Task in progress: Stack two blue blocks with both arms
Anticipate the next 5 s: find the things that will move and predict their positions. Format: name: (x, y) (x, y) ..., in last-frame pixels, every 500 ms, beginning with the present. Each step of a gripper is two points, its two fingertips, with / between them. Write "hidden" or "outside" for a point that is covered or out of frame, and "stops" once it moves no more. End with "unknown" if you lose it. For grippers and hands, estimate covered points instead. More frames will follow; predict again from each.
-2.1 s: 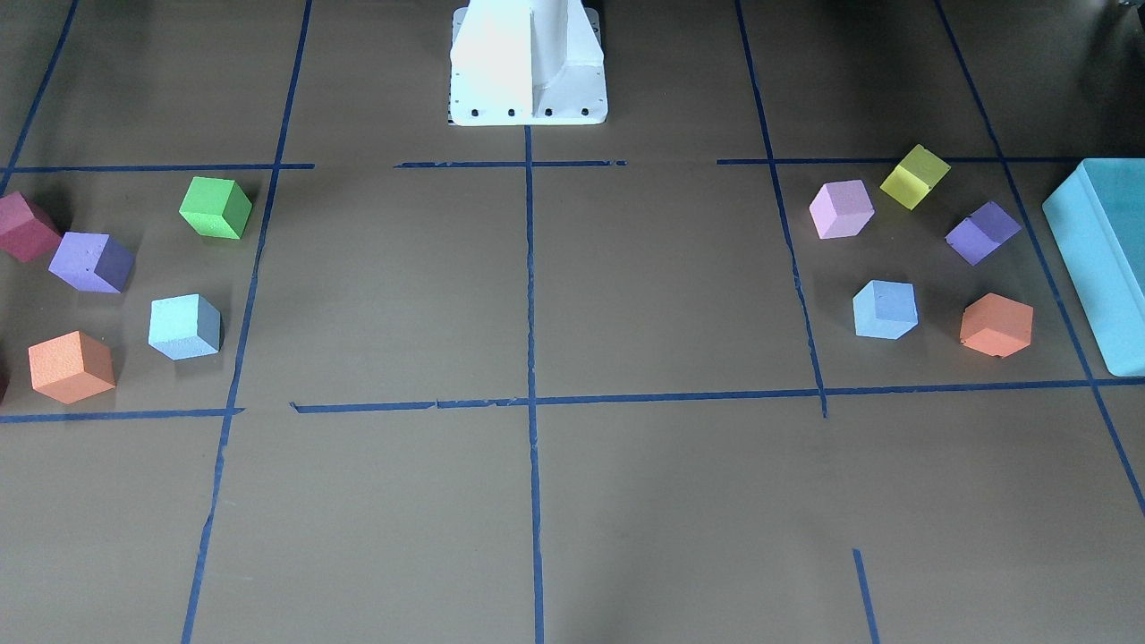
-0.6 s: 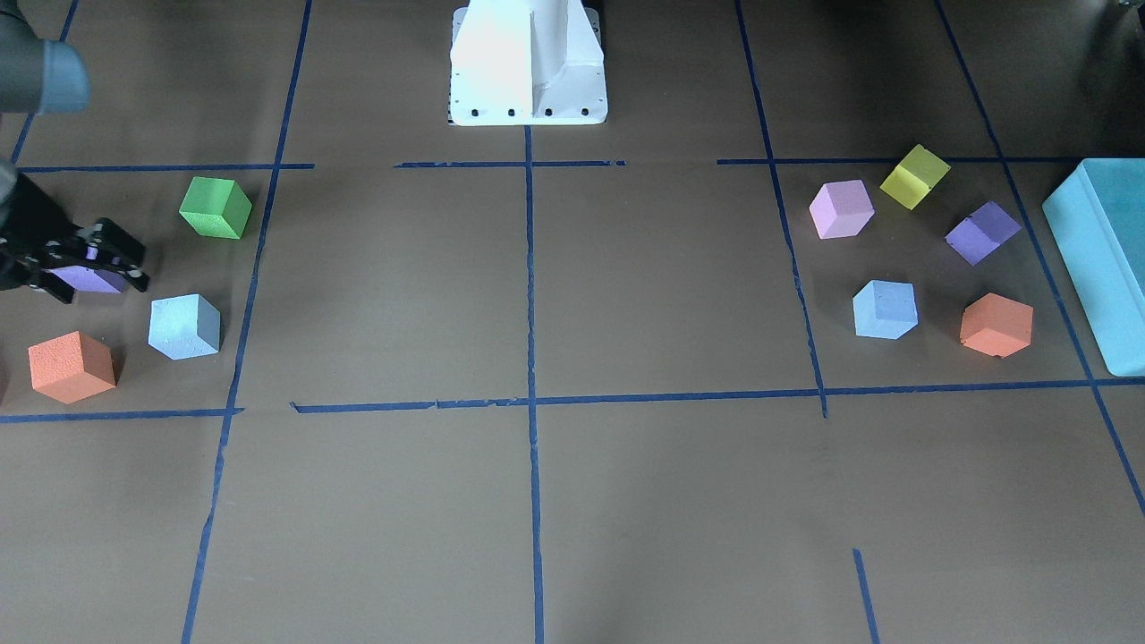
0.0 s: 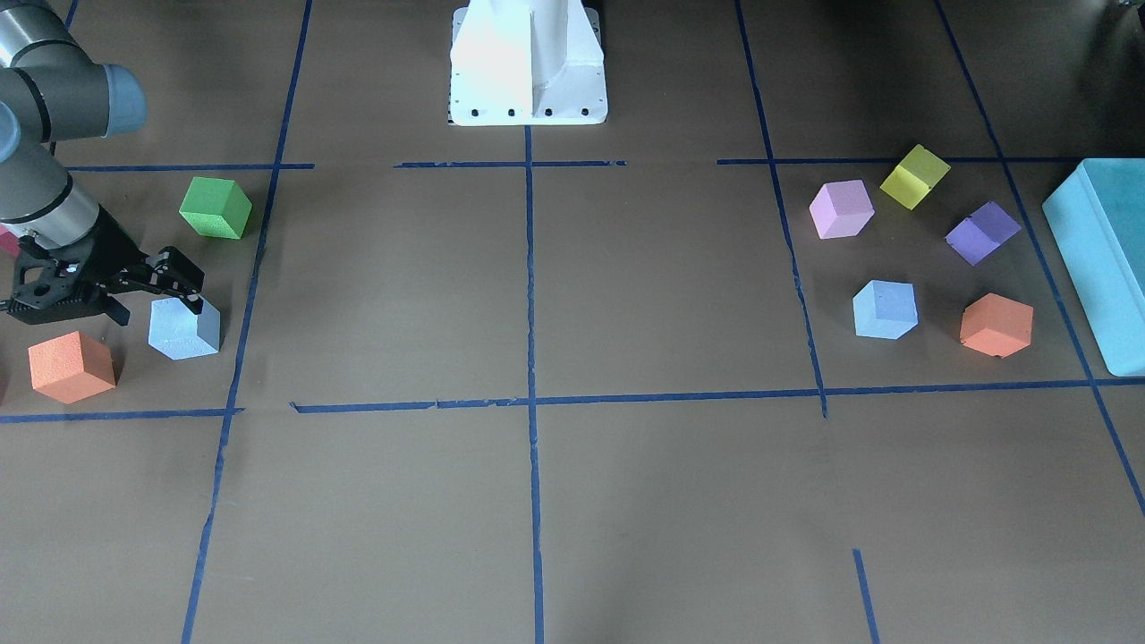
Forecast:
light blue block: (184, 326) (184, 326) (184, 326) (240, 324) (354, 322) (468, 320) (535, 320) stops
robot's right gripper: (199, 309)/(132, 319) (208, 312)/(142, 322) (219, 313)/(156, 322) (231, 322)/(190, 328) (381, 330)/(341, 330) (542, 319)/(503, 314) (560, 314)/(516, 308) (577, 307)/(513, 301) (527, 284)/(452, 279) (250, 299)/(161, 309) outside

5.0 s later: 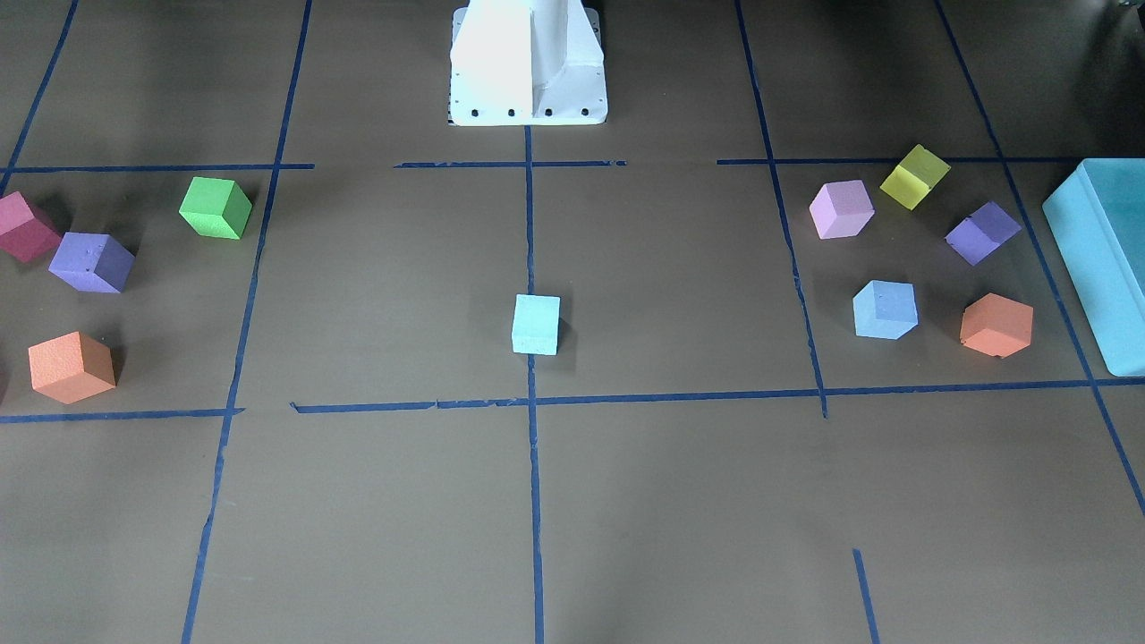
light blue block: (886, 310) (886, 310) (886, 310) (886, 310) (886, 310) (886, 310) (835, 312) (762, 315) (672, 311) (562, 299) (537, 298)
robot's left gripper: outside outside/(1131, 255) (1030, 293)/(968, 273) (943, 314)/(882, 297) (925, 315)/(866, 300) (916, 321)/(858, 307) (895, 325)/(857, 315) (828, 328)/(790, 319) (656, 330)/(617, 325) (563, 314)/(526, 308) (546, 312)/(509, 304)

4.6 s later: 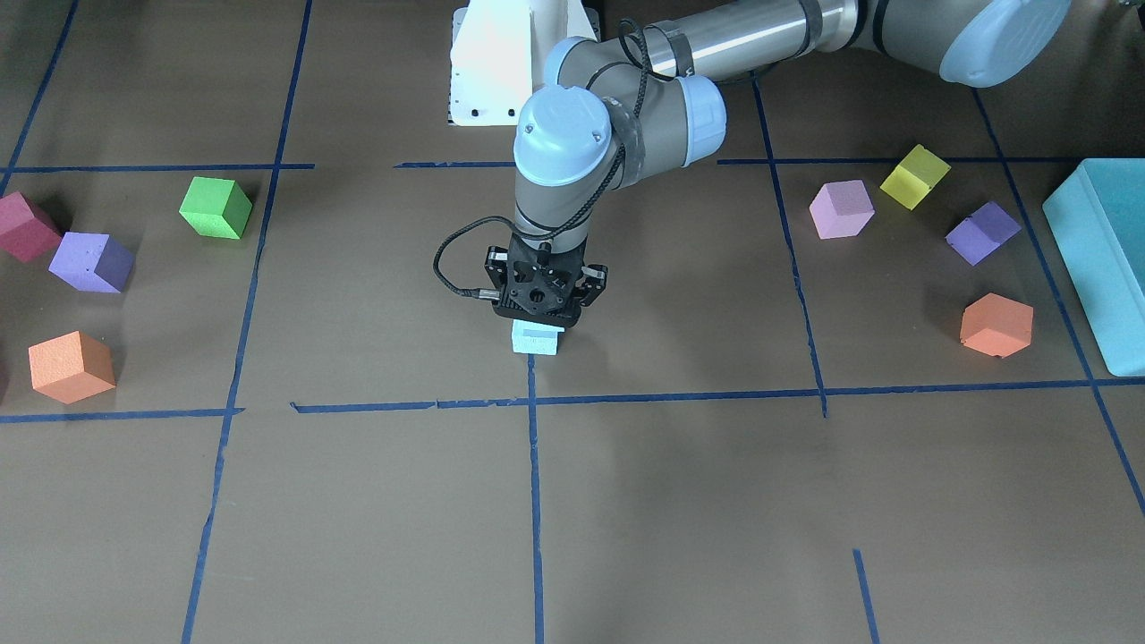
robot's left gripper: (558, 312)/(521, 305) (545, 313)/(509, 305) (549, 316)/(512, 309) (557, 316)/(507, 307) (570, 316)/(501, 304) (668, 319)/(597, 306) (950, 307)/(879, 283) outside/(1122, 218) outside outside outside

